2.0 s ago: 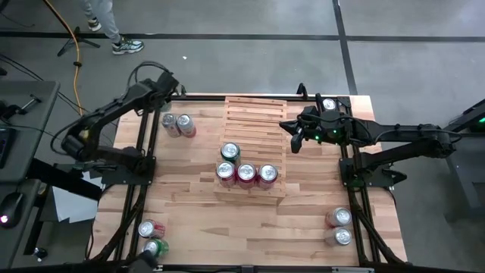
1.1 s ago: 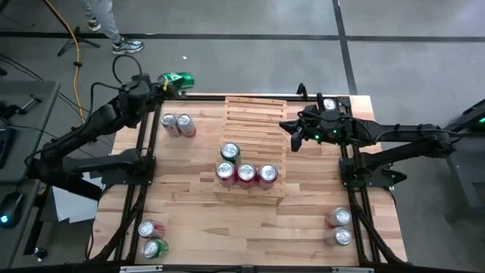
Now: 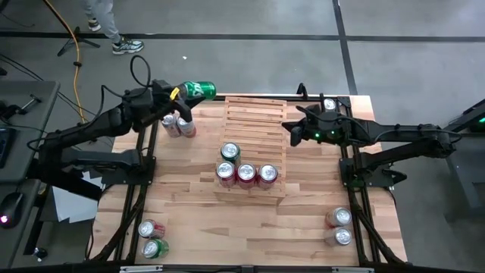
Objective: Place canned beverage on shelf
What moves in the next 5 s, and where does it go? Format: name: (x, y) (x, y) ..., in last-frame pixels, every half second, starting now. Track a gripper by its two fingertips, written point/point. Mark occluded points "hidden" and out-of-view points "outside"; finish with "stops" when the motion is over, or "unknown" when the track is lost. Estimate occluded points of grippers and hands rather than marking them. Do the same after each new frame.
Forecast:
green soda can: (198, 91) (201, 93) (208, 95) (227, 99) (246, 101) (251, 107) (252, 108) (260, 106) (272, 101) (261, 96) (254, 95)
robot's left gripper: (189, 86)/(197, 91) (193, 87)/(200, 94) (195, 88)/(202, 96) (223, 92)/(228, 101) (244, 90)/(249, 101) (245, 95)/(249, 107) (249, 100)/(252, 111) (246, 95)/(249, 109) (238, 92)/(244, 103) (244, 87)/(250, 95) (242, 84)/(250, 94)
robot's right gripper: (282, 124)/(282, 124) (286, 119)/(286, 119) (287, 118)/(287, 118) (283, 123)/(283, 123) (278, 111)/(285, 95) (257, 120)/(262, 99) (249, 121)/(254, 102) (257, 116)/(261, 101) (276, 115)/(284, 101) (260, 103)/(272, 92) (242, 100)/(254, 89)

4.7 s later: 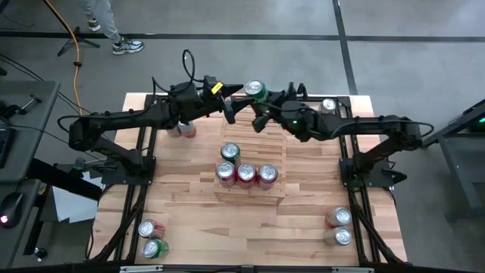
green soda can: (257, 95) (253, 95) (249, 96) (240, 96) (233, 108) (241, 115) (244, 112) (244, 112) (244, 111) (250, 112) (263, 127)
robot's left gripper: (243, 86)/(250, 95) (243, 83)/(250, 93) (245, 86)/(250, 94) (240, 84)/(244, 91) (235, 104)/(233, 112) (247, 97)/(244, 103) (248, 99)/(245, 106) (248, 99)/(245, 106) (249, 96)/(246, 103) (249, 94)/(246, 104) (232, 83)/(232, 93)
robot's right gripper: (251, 102)/(264, 91) (241, 101)/(253, 90) (239, 103)/(251, 91) (239, 110)/(254, 93) (256, 125)/(261, 106) (255, 126)/(255, 108) (245, 126)/(246, 109) (242, 129)/(242, 112) (240, 125)/(241, 108) (240, 122)/(241, 109) (266, 139)/(267, 125)

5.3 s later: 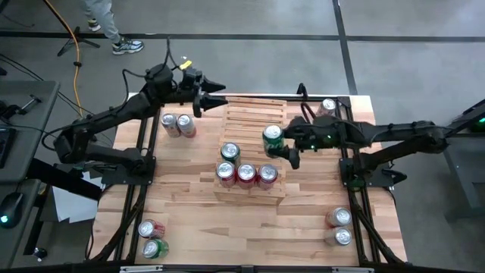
green soda can: (274, 141) (261, 144) (260, 147) (261, 150) (262, 153) (263, 154) stops
robot's right gripper: (268, 149)/(271, 136) (255, 152)/(258, 139) (255, 156)/(258, 141) (256, 160)/(258, 145) (259, 163)/(261, 148) (260, 164)/(262, 149) (260, 164)/(262, 149) (261, 167)/(263, 148) (277, 154)/(278, 134) (276, 146)/(277, 130) (276, 135)/(277, 133)

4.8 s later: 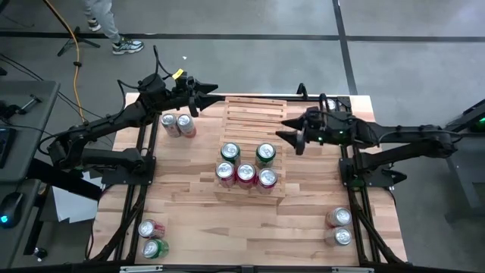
green soda can: (265, 156) (265, 156) (264, 158) (260, 160) (259, 160) (258, 160) (256, 159) (252, 159) stops
robot's right gripper: (276, 133)/(280, 123) (273, 143)/(273, 143) (271, 150)/(271, 150) (268, 152)/(268, 152) (269, 149)/(269, 149) (270, 160)/(270, 160) (267, 157)/(267, 157) (262, 159)/(262, 159) (264, 157)/(264, 157) (281, 178)/(281, 178) (278, 190)/(278, 190)

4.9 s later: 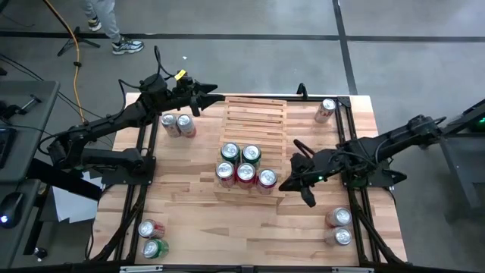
robot's left gripper: (218, 87)/(220, 94) (218, 87)/(220, 93) (211, 80)/(213, 87) (192, 82)/(189, 91) (190, 86)/(186, 95) (190, 86)/(186, 95) (192, 88)/(189, 97) (208, 112)/(211, 119) (193, 164)/(201, 170) (154, 230)/(167, 239) (139, 254)/(153, 262)
robot's right gripper: (279, 189)/(279, 189) (274, 186)/(274, 186) (283, 181)/(283, 181) (295, 122)/(295, 122) (292, 120)/(292, 120) (292, 119)/(292, 119) (285, 113)/(294, 108) (288, 112)/(302, 107) (291, 129)/(303, 118) stops

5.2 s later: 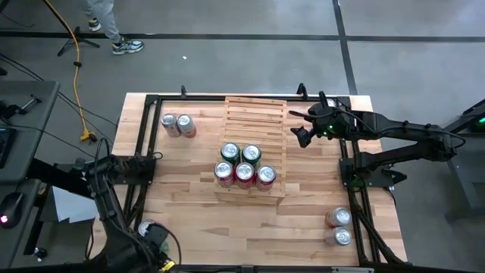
green soda can: (155, 249) (155, 249) (155, 249) (155, 249) (160, 238) (183, 183) (206, 127) (218, 100) (230, 72) (237, 63) (243, 73)
robot's left gripper: (143, 247)/(156, 257) (143, 242)/(153, 254) (144, 239)/(153, 251) (147, 242)/(156, 253) (149, 244)/(156, 253) (182, 222)/(187, 233) (195, 119)/(202, 130) (207, 81)/(211, 95) (227, 67)/(232, 78) (232, 71)/(237, 69) (241, 79)/(246, 76)
robot's right gripper: (291, 129)/(303, 119) (291, 129)/(304, 119) (291, 129)/(304, 119) (292, 129)/(304, 119) (292, 129)/(304, 119) (291, 133)/(302, 123) (280, 144)/(279, 131) (258, 111)/(263, 106) (262, 111)/(267, 97) (268, 89)/(278, 69) (253, 87)/(257, 68)

